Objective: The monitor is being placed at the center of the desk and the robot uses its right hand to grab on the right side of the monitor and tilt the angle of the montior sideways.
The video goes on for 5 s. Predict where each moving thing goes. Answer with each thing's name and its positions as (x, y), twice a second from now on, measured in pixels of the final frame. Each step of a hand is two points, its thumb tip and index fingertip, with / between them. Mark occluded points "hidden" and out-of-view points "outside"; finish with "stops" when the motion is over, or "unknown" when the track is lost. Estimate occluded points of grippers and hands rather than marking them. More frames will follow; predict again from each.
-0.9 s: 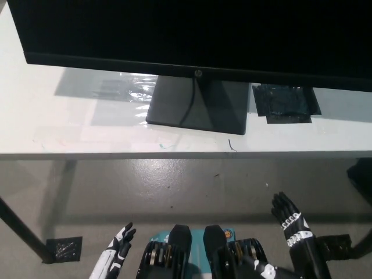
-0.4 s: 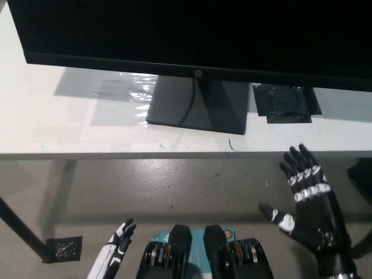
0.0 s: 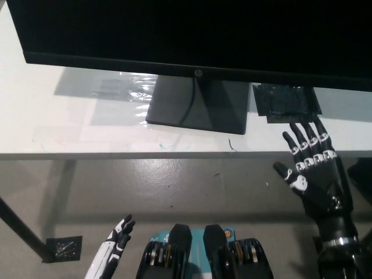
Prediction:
left robot hand: (128, 236)/(130, 215) (131, 227)/(132, 206) (130, 215)/(129, 194) (128, 213)/(126, 191) (128, 213)/(126, 191) (128, 212)/(127, 191) (128, 212)/(127, 191) (128, 211)/(127, 190) (129, 208)/(127, 187) (130, 203)/(128, 182) (130, 205)/(128, 184)
right robot hand: (275, 165)/(314, 116) (296, 131)/(307, 106) (281, 118)/(280, 111) (286, 88)/(282, 90) (295, 60)/(292, 76) (289, 52)/(287, 70) (287, 50)/(283, 68) (286, 43)/(282, 63) (287, 36)/(284, 59) (284, 60)/(284, 67) (307, 160)/(306, 125)

